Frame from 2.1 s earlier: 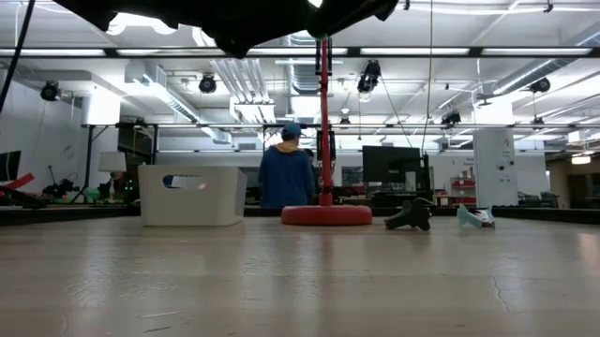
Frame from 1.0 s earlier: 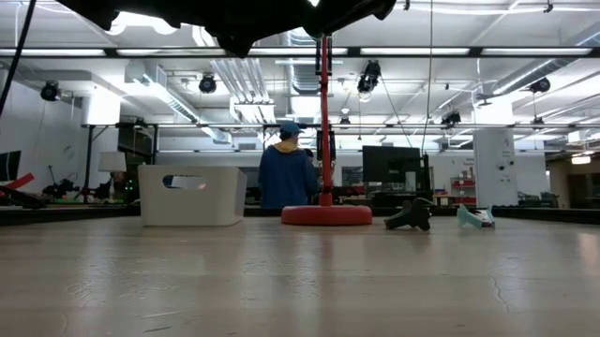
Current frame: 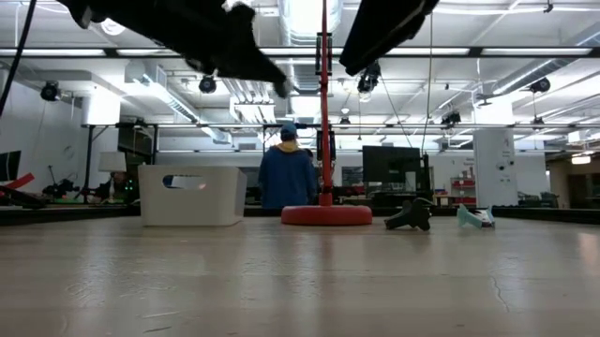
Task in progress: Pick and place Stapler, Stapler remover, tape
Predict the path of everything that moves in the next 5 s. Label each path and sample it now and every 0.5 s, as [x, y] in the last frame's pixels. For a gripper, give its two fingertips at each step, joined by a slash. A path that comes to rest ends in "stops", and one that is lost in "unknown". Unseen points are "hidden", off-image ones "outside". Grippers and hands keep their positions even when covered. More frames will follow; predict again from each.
black staple remover: [410, 215] [410, 215] [410, 215] [410, 215] [410, 215] [410, 215] [410, 215] [409, 215] [407, 215] [405, 215] [387, 185]
small dark stapler: [276, 81] [243, 117] [211, 154] [186, 183] [186, 184] hidden hidden hidden hidden hidden hidden
robot's left gripper: [277, 75]/[282, 75] [224, 110]/[231, 111] [200, 168]/[207, 169] [197, 178]/[205, 179] [196, 178]/[206, 179] [204, 165]/[215, 166] [246, 124]/[256, 121] [276, 92]/[283, 83] stops
robot's right gripper: [345, 65]/[351, 73] [364, 105]/[369, 108] [356, 110]/[363, 113] [353, 108]/[361, 112] [354, 109]/[361, 113] [355, 112]/[362, 116] [379, 138]/[380, 134] [415, 198]/[413, 184] [419, 218]/[416, 205] [413, 212]/[413, 212] [395, 184]/[395, 184]

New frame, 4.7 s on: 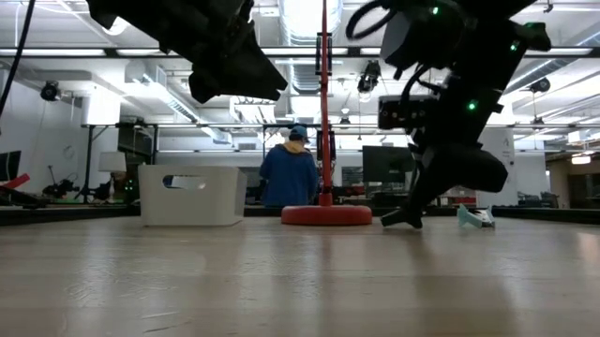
black staple remover: [404, 215] [375, 165] [346, 114] [321, 72] [315, 64] [308, 56] [306, 58] [301, 60] [248, 52] [103, 28] hidden
robot's left gripper: [276, 92]/[283, 83] [284, 83]/[288, 77] [305, 51]/[310, 34] [320, 54]/[326, 36] [324, 58]/[330, 40] [324, 57]/[329, 43] [327, 51]/[327, 50] [326, 54]/[326, 53] [292, 47]/[293, 46] outside outside
robot's right gripper: [411, 210]/[411, 209] [387, 147]/[387, 147] [353, 62]/[353, 62] [337, 59]/[337, 59] [333, 56]/[333, 56] [324, 46]/[324, 46] [323, 45]/[323, 45] [325, 47]/[325, 46] [356, 42]/[349, 39] [365, 47]/[357, 44] [353, 53]/[347, 50]

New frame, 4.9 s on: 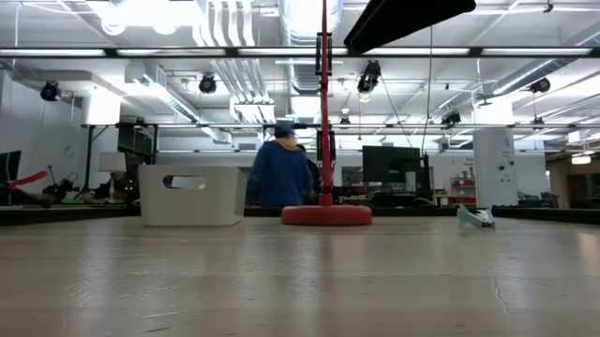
robot's left gripper: outside outside outside outside outside outside [216, 17]/[223, 3] outside outside outside outside
robot's right gripper: [355, 50]/[350, 47] [352, 60]/[347, 56] [348, 65]/[344, 60] [349, 70]/[345, 66] [347, 72]/[344, 67] [356, 84]/[353, 80] [404, 137]/[406, 130] [454, 159]/[456, 153] [446, 189]/[450, 191] [460, 191]/[469, 191] [457, 203]/[464, 202]

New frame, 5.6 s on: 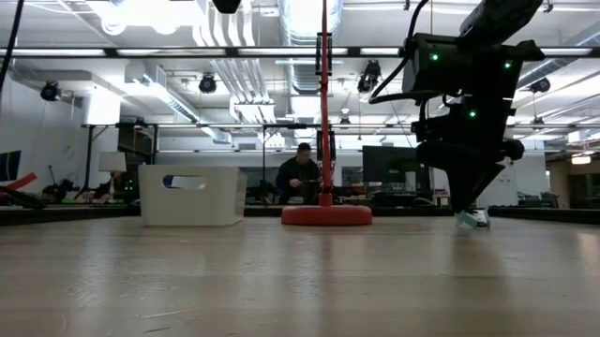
teal staple remover: [472, 218] [463, 212] [424, 156] [378, 54] [363, 10] [363, 10] [362, 10] [361, 12] [358, 17] [315, 29] [167, 54]
robot's left gripper: outside outside outside outside [310, 4]/outside [337, 3]/outside [343, 1]/outside [346, 1]/outside [345, 5]/[345, 5] [327, 14]/[327, 14] [88, 1]/outside
robot's right gripper: [457, 212]/[461, 210] [460, 211]/[460, 211] [410, 160]/[410, 160] [379, 28]/[379, 28] outside outside outside outside outside outside outside

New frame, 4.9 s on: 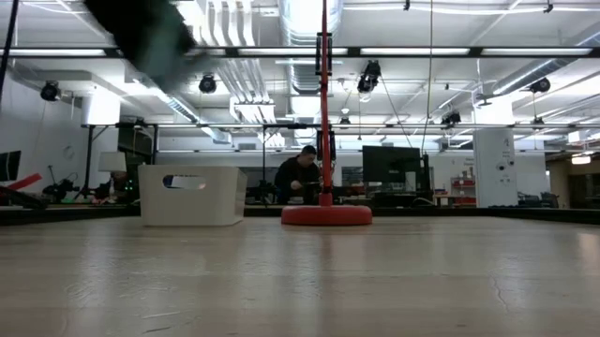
robot's left gripper: [175, 24]/[174, 23] outside outside outside outside outside outside outside outside outside outside
robot's right gripper: outside [363, 9]/[366, 14] [357, 17]/[362, 21] [354, 24]/[359, 27] [354, 34]/[361, 37] [354, 34]/[360, 37] [352, 34]/[359, 37] [351, 39]/[359, 41] stops

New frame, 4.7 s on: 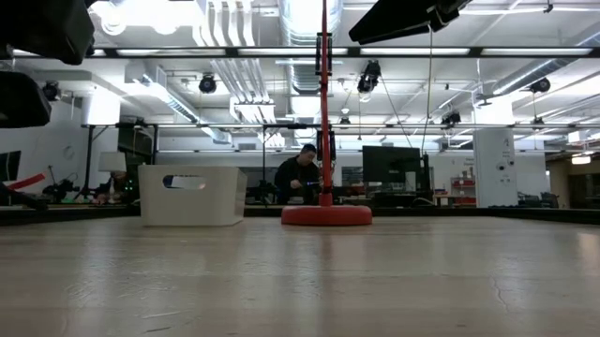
teal staple remover: hidden hidden hidden hidden hidden hidden [54, 254] [84, 254] [90, 252] stops
robot's left gripper: outside outside outside outside outside outside outside [148, 81]/[135, 60] [150, 187]/[125, 174] [150, 238]/[126, 234] [148, 224]/[137, 220]
robot's right gripper: [351, 39]/[358, 42] [351, 39]/[358, 42] [351, 39]/[358, 42] [351, 43]/[358, 45] [349, 48]/[357, 50] [349, 48]/[356, 51] [344, 45]/[352, 49] [342, 61]/[346, 65] [337, 67]/[341, 70] stops

